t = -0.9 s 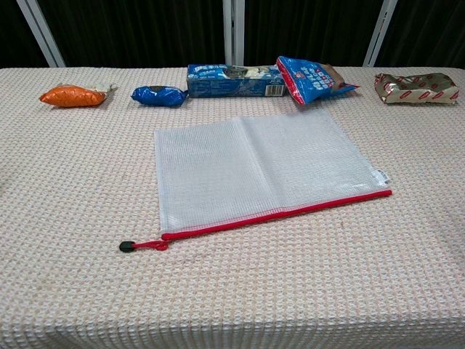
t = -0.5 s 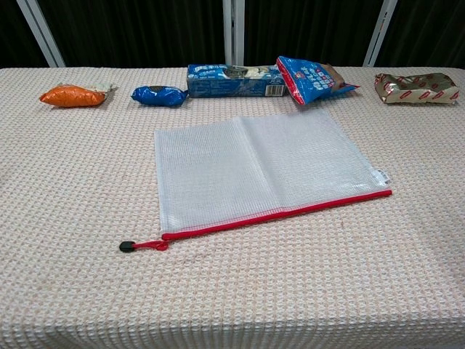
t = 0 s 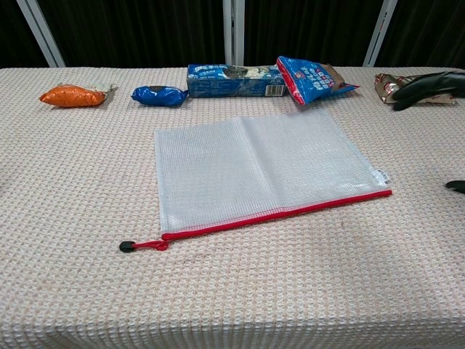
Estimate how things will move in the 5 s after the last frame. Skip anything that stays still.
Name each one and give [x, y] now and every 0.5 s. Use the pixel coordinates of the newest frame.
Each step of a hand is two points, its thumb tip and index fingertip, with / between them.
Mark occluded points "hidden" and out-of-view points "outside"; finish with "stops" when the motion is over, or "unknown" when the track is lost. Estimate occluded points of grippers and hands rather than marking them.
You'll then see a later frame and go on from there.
mesh pouch with red zipper: [259, 169] [259, 169] [259, 169] [259, 169] [259, 169] [259, 169] [259, 168] [260, 167] [260, 157] [260, 148] [258, 145]
left robot hand: outside outside outside outside outside outside outside outside [44, 156]/[57, 85] [91, 149]/[106, 85] [137, 144]/[152, 89]
right robot hand: [447, 185]/[395, 108] [276, 232]/[224, 180] [173, 258]/[127, 228] [171, 263]/[143, 249] [166, 264]/[151, 258] [159, 257]/[148, 254] [153, 249]/[146, 248] [143, 222]/[137, 222] [130, 162]/[125, 166] [119, 104]/[115, 111] [116, 83]/[110, 91]

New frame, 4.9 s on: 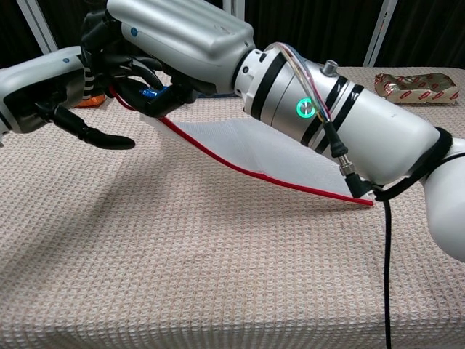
mesh pouch with red zipper: [259, 145] [256, 145] [256, 145] [249, 145] [242, 152] [234, 158] [229, 151] [225, 145] [219, 126] [198, 119] [202, 128]
left robot hand: [133, 144]/[148, 87] [153, 142]/[167, 95] [157, 129]/[164, 105] [144, 122]/[156, 101] [134, 115]/[150, 100] [126, 100]/[145, 91] [121, 79]/[141, 73] [119, 72]/[137, 71] [113, 73]/[129, 74] [92, 89]/[108, 84] [96, 109]/[107, 95]
right robot hand: [115, 85]/[110, 94] [118, 75]/[110, 80] [118, 76]/[110, 80] [147, 82]/[139, 87] [170, 86]/[163, 93] [180, 88]/[171, 97] [183, 90]/[174, 100] [204, 94]/[194, 106] [267, 108]/[255, 119] [348, 138]/[336, 148] [363, 153]/[352, 162]

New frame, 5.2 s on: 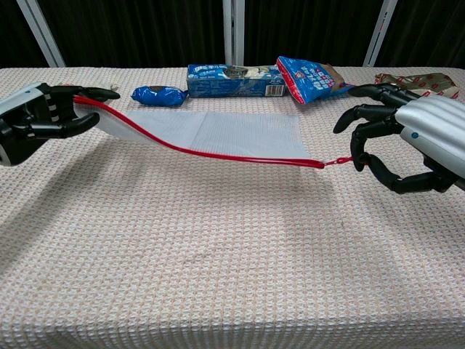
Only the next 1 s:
mesh pouch with red zipper: [203, 132] [217, 152] [217, 152]
left robot hand: [97, 117]/[107, 100] [70, 169]/[92, 107] outside
right robot hand: [369, 159]/[359, 168] [400, 193]/[359, 113] outside

